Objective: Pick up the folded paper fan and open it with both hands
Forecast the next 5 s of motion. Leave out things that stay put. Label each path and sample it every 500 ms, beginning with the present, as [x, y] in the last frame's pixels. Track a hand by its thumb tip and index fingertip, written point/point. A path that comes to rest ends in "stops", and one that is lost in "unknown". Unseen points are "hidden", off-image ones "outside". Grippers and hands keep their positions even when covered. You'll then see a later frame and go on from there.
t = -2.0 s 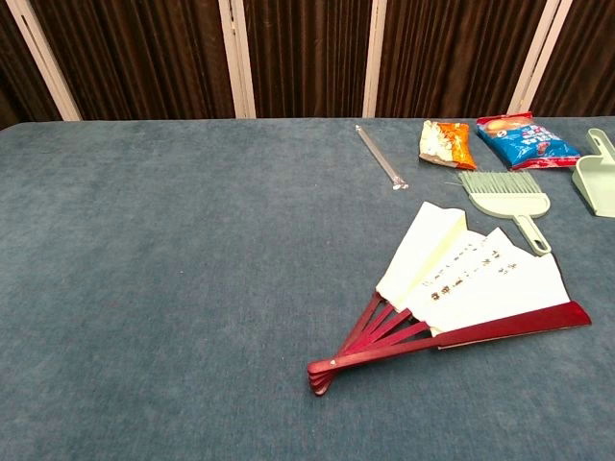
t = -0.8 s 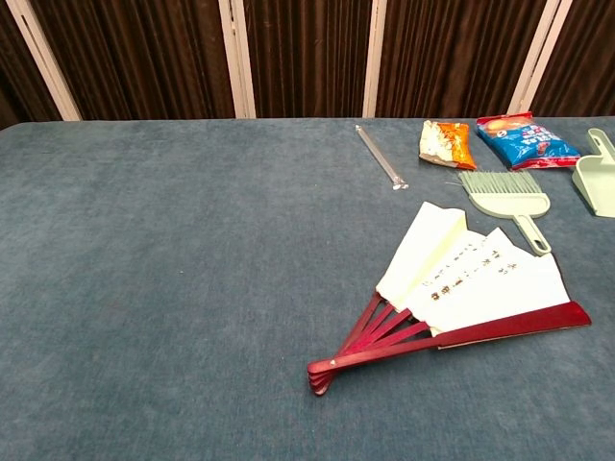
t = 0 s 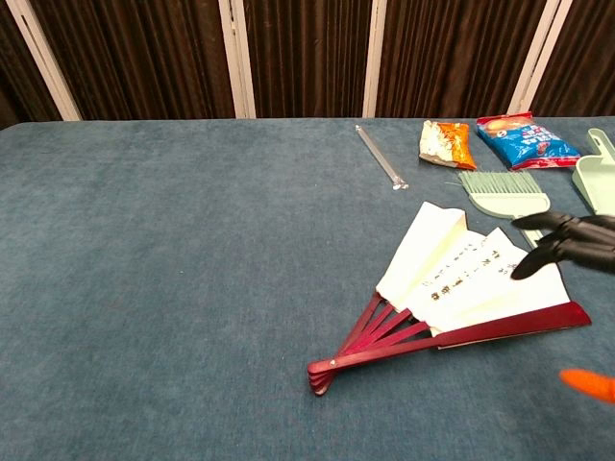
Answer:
right robot hand: [560, 375]/[512, 278] [517, 388]/[476, 303] [491, 379]/[455, 300] [465, 374]/[436, 304] [459, 355]/[436, 298] [463, 346]/[443, 296] [477, 336]/[461, 291] [490, 324]/[476, 278] [493, 315]/[490, 293] [491, 314]/[493, 298] [482, 314]/[485, 299]

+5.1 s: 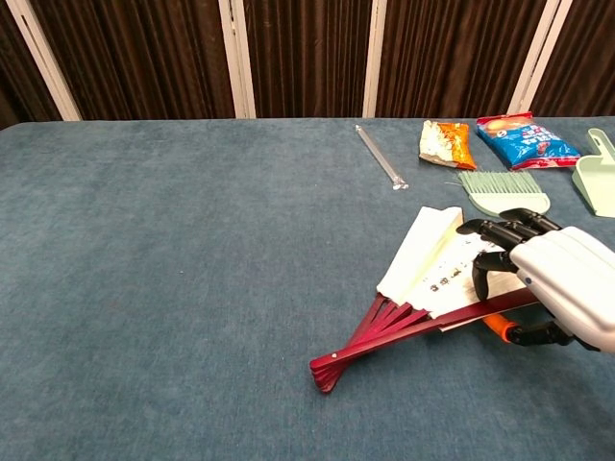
paper folding fan with red ribs: [451, 282] [452, 282] [449, 267] [443, 214] [438, 132] [394, 63] [300, 32] [207, 37] [129, 58] [76, 77] [79, 75]
right robot hand: [480, 314]/[482, 300] [482, 313]/[484, 300] [484, 287]/[485, 273] [485, 202]/[487, 187] [489, 87]/[492, 71] outside outside outside outside outside outside
left robot hand: outside outside outside outside outside outside outside outside outside [28, 196]/[6, 113] [29, 188]/[9, 133]

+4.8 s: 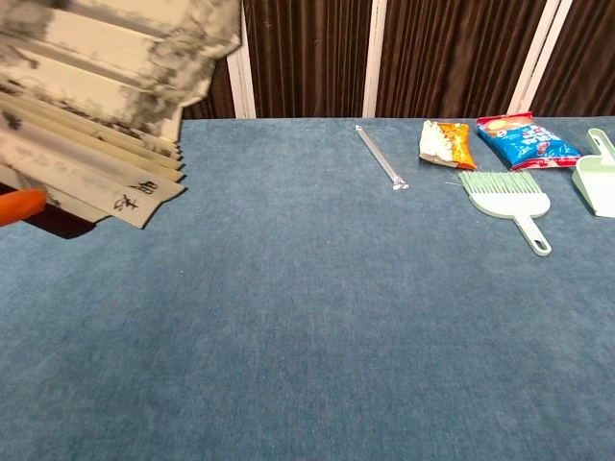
paper folding fan with red ribs: [67, 77] [96, 72] [102, 30] [130, 5] [186, 17] [232, 44] [256, 65] [259, 81] [227, 134] [213, 161] [197, 175]
right robot hand: outside outside outside outside outside [401, 0]/[408, 0] [422, 6]/[425, 0] [432, 41]/[428, 9] [489, 144]/[447, 75] [539, 166]/[498, 76] [547, 125]/[519, 31]
left robot hand: [45, 198]/[14, 125] [6, 174]/[0, 144] outside outside [5, 28]/[0, 2] [17, 39]/[9, 8] [31, 44]/[18, 2] [51, 39]/[38, 3] [65, 53]/[53, 24] [17, 13]/[11, 6] outside

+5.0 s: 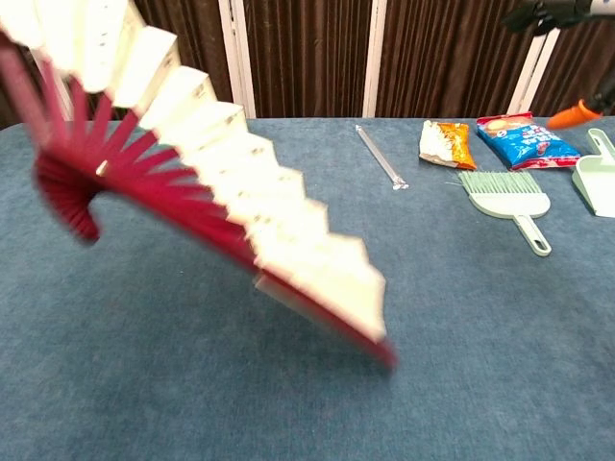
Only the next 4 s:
paper folding fan with red ribs: [197, 175] [373, 101] [345, 104] [261, 175] [220, 180] [231, 195] [260, 233] [271, 249] [271, 249]
right robot hand: [547, 125]/[519, 31] [573, 103]/[551, 15] [602, 99]/[580, 9] [602, 91]/[581, 0] [604, 100]/[580, 3] [603, 111]/[576, 12] [599, 107]/[574, 4] [608, 120]/[584, 19] outside
left robot hand: outside outside outside [98, 39]/[90, 7] [35, 77]/[21, 40] [38, 116]/[19, 58] outside outside outside

